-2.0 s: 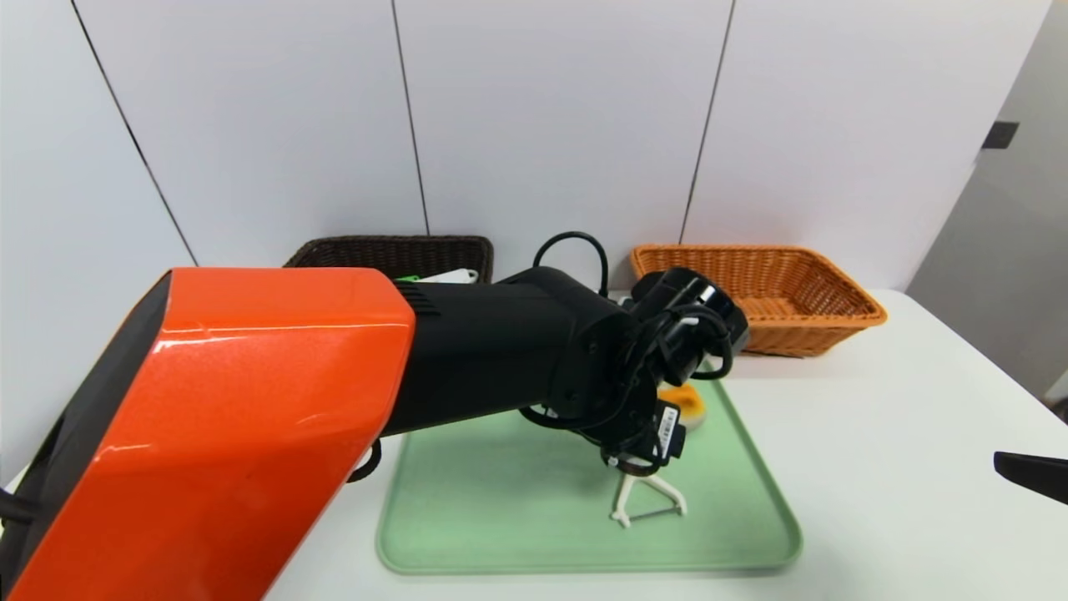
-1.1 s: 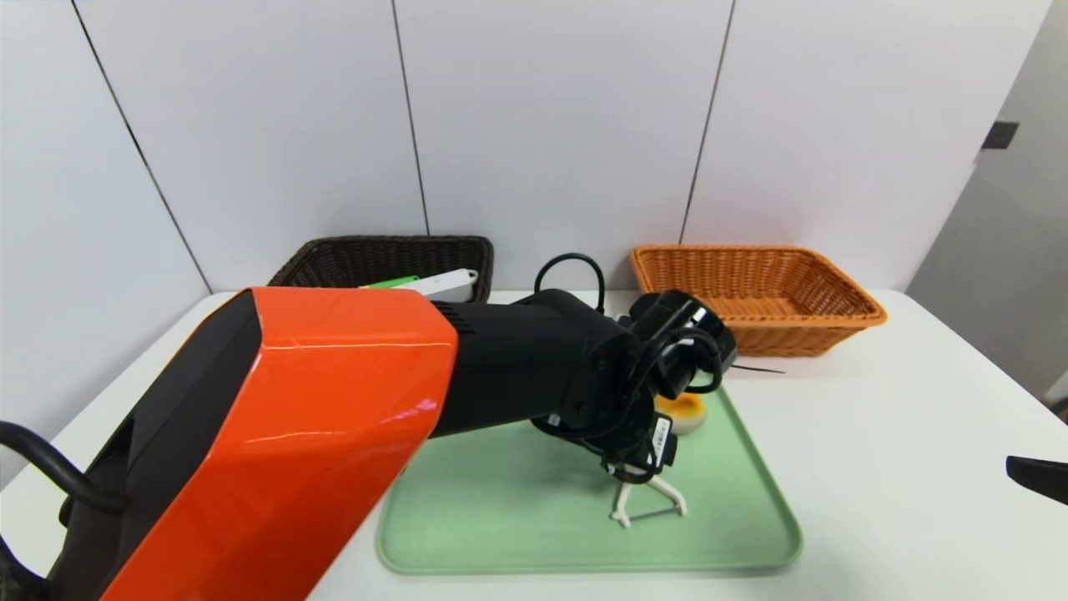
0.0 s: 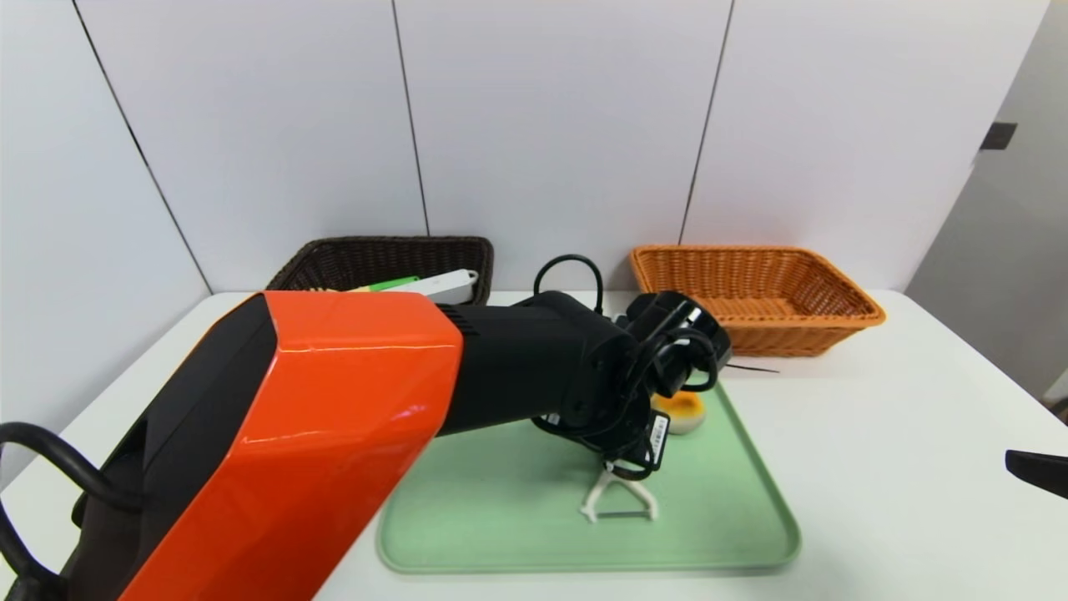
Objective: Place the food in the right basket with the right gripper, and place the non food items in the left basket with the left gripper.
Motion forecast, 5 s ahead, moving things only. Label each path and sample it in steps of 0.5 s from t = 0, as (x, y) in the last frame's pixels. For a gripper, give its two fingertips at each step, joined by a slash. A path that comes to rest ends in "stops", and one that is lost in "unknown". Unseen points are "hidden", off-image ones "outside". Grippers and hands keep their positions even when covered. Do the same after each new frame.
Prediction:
white peeler with grey handle: (621, 477) (567, 452) (539, 362) (511, 316) (432, 259) (370, 228) (375, 252) (381, 276) (387, 279) stops
robot's left gripper: (590, 431)/(612, 439) (577, 408)/(591, 413) (543, 329)/(558, 334) (518, 276)/(534, 280) (433, 206)/(448, 213) (338, 169)/(346, 183) (356, 206)/(359, 219) (371, 234)/(378, 259) (344, 192)/(374, 243) (264, 216)/(344, 247) (220, 336)/(320, 357)
robot's right gripper: (1012, 474)/outside (1009, 476)/outside (1014, 476)/outside (1021, 476)/outside (1030, 478)/outside (1027, 483)/outside (1029, 490)/outside (1029, 490)/outside (1035, 489)/outside (1005, 465)/outside (862, 407)/(938, 380)

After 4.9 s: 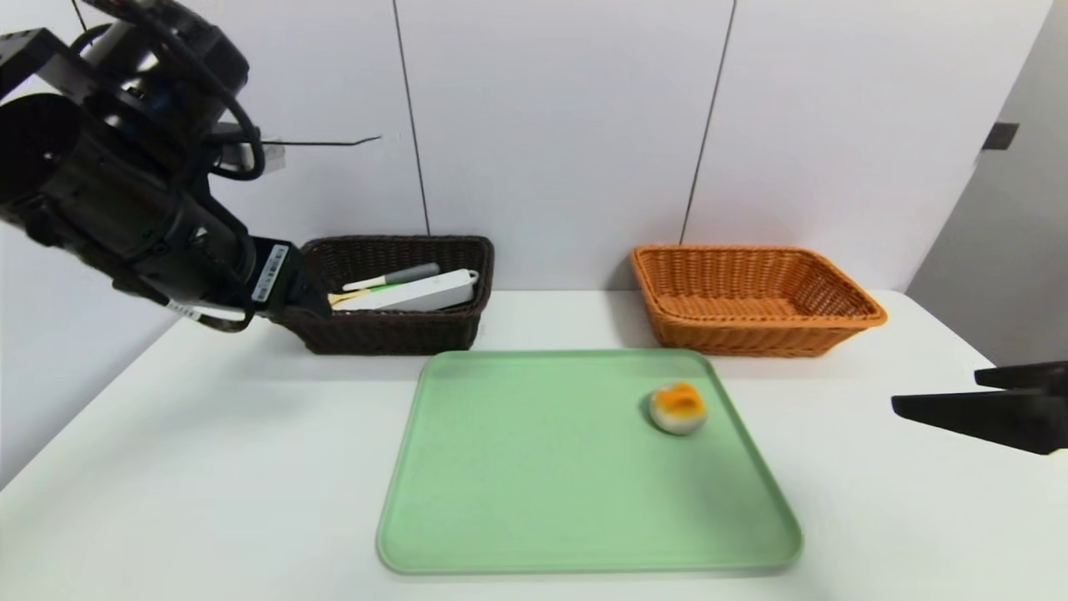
round white and orange food: (676, 407) (676, 407) (676, 407) (676, 407) (676, 408) (679, 396) (692, 358) (727, 272) (741, 257) (757, 292) (771, 319)
robot's left gripper: (228, 297)/(325, 312) (224, 377)/(326, 414) (269, 350)/(364, 386) (276, 309)/(362, 358) (262, 296)/(348, 348) (255, 302)/(341, 356) (248, 299)/(334, 353) (247, 298)/(333, 352) (249, 298)/(336, 351) (246, 298)/(333, 350) (240, 295)/(328, 348)
robot's right gripper: (901, 417)/(977, 388) (753, 408)/(823, 380) (676, 405)/(742, 381) (662, 408)/(730, 388) (674, 415)/(711, 404) (691, 415)/(693, 414) (710, 355)/(712, 354) (758, 258)/(760, 258) (761, 254)/(763, 254) (744, 279)/(766, 279) (736, 275)/(786, 275)

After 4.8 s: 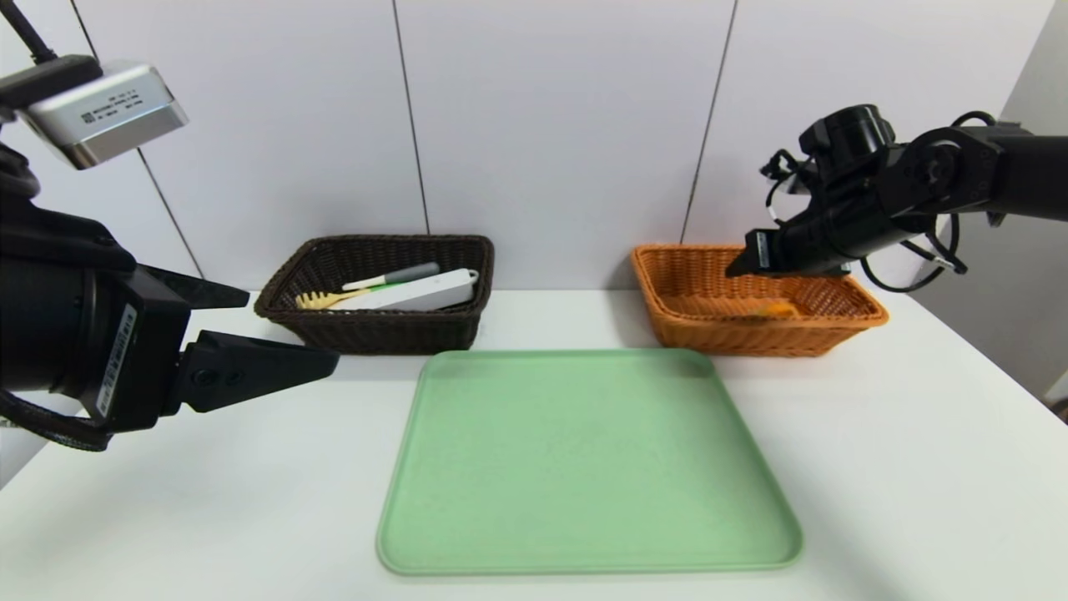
robot's left gripper: (244, 297)/(331, 349) (220, 289)/(313, 339) (133, 274)/(243, 312) outside/(107, 361) outside outside outside outside outside outside outside
robot's right gripper: (736, 279)/(777, 280) (755, 263)/(817, 265) (819, 277)/(900, 273) (1021, 339)/outside outside outside outside outside outside (845, 478)/outside outside

